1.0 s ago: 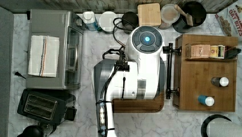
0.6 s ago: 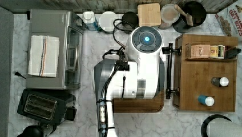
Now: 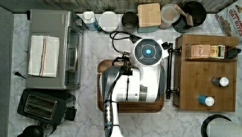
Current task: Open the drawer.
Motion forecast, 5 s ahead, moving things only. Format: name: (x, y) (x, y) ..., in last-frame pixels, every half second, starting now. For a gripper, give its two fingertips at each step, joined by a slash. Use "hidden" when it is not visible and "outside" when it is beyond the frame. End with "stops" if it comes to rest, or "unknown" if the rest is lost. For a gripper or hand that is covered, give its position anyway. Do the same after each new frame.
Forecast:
wooden drawer with black handle: (200, 71) (200, 71) (200, 71) (200, 71) (200, 71) (200, 71) (200, 71) (200, 71) (198, 71) (192, 71) (184, 71)
gripper: (147, 66)/(130, 59) (162, 65)/(144, 65) (181, 61)/(162, 60) (180, 62)/(162, 61) (178, 64)/(161, 62) (174, 67)/(158, 66) (172, 69)/(157, 68) (172, 73)/(157, 70) (168, 74)/(154, 70) (162, 74)/(147, 72) (153, 73)/(138, 72)

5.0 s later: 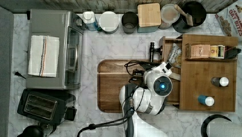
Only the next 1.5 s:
wooden drawer with black handle: (184, 71) (172, 71) (165, 70) (165, 70)
gripper: (153, 73)/(138, 72) (140, 73)/(125, 70) (133, 73)/(118, 70) (133, 73)/(118, 70)

